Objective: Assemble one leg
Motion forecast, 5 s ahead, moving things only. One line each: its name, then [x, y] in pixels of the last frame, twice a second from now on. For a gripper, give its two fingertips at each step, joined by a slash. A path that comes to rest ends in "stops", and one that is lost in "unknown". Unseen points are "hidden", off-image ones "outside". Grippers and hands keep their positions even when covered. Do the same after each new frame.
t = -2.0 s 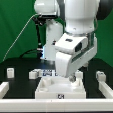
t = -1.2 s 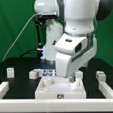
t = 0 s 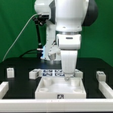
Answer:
white square tabletop: [61, 88] [61, 88] [61, 88] [61, 88] [63, 89] [68, 90] [77, 92] [81, 92] stops
gripper: [67, 80]/[66, 73] [63, 81]/[62, 74] [60, 86]/[59, 78] [59, 84]/[59, 80] [59, 82]/[59, 82] [60, 83]/[60, 82] [70, 84]/[70, 84] [75, 85]/[74, 84] [75, 87]/[74, 82] [75, 89]/[73, 81] [77, 79]/[77, 73]

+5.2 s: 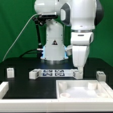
white table leg with tags: [101, 76] [101, 76] [101, 76] [101, 76] [101, 76] [101, 76] [101, 76] [101, 76] [102, 77] [101, 69] [100, 65]
gripper: [80, 74]/[82, 69] [81, 74]/[87, 69] [84, 73]/[97, 70] [92, 71]/[108, 70] [93, 71]/[108, 70] [93, 72]/[108, 72] [94, 76]/[109, 76] [96, 77]/[110, 76] [100, 76]/[106, 76] [99, 73]/[106, 73] [96, 58]/[103, 58]

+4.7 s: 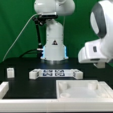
white table leg with tags: [100, 63] [101, 65] [103, 67] [103, 66] [100, 63] [99, 71] [100, 74] [103, 79] [103, 80] [103, 81] [103, 82]
gripper: [97, 64]/[104, 64] [98, 60]/[105, 60] [100, 64]/[107, 63] [98, 65]/[105, 63] [96, 59]/[103, 58] [95, 66]/[103, 65] [94, 68]/[102, 67] [97, 73]/[106, 72] [100, 75]/[108, 74] [99, 74]/[107, 73] [97, 77]/[105, 76]

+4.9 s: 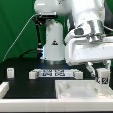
white table leg with tags: [103, 82] [103, 83] [104, 84] stops
gripper: [97, 76]/[105, 75] [97, 79]/[105, 78] [98, 79]/[106, 78] [93, 80]/[111, 78] [94, 75]/[112, 73] [95, 80]/[112, 76] [98, 77]/outside [97, 79]/outside [95, 79]/outside [100, 79]/[109, 76] [99, 78]/[109, 77]

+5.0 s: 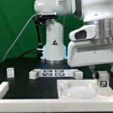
gripper: [99, 78]/[109, 77] [96, 78]/[105, 79] [97, 77]/[104, 79] [94, 76]/[110, 79] [93, 78]/outside [95, 80]/outside [98, 80]/[109, 78] [98, 79]/[108, 78] [97, 78]/[107, 79] [99, 78]/[106, 80] [96, 77]/[111, 81]

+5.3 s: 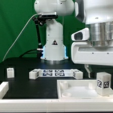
gripper: [94, 78]/outside [93, 81]/outside [94, 82]/[112, 79] [98, 81]/[107, 80] [97, 81]/[106, 81] [98, 80]/[105, 82] [99, 80]/[103, 83] [95, 79]/[110, 83] [94, 80]/outside [93, 82]/outside [96, 82]/[109, 81]

